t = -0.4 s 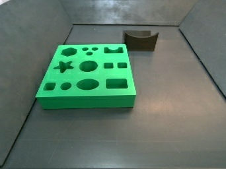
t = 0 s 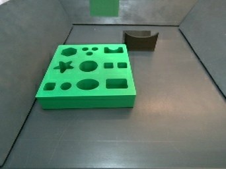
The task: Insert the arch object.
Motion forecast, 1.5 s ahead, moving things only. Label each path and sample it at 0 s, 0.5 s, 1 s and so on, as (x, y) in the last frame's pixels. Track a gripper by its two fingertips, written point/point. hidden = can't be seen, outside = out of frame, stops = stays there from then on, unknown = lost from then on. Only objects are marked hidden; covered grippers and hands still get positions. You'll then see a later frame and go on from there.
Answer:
green arch block: (104, 1) (108, 13) (110, 27) (114, 36)
robot gripper: outside (95, 8)/(122, 9) (98, 24)/(123, 25) (103, 34)/(126, 35)

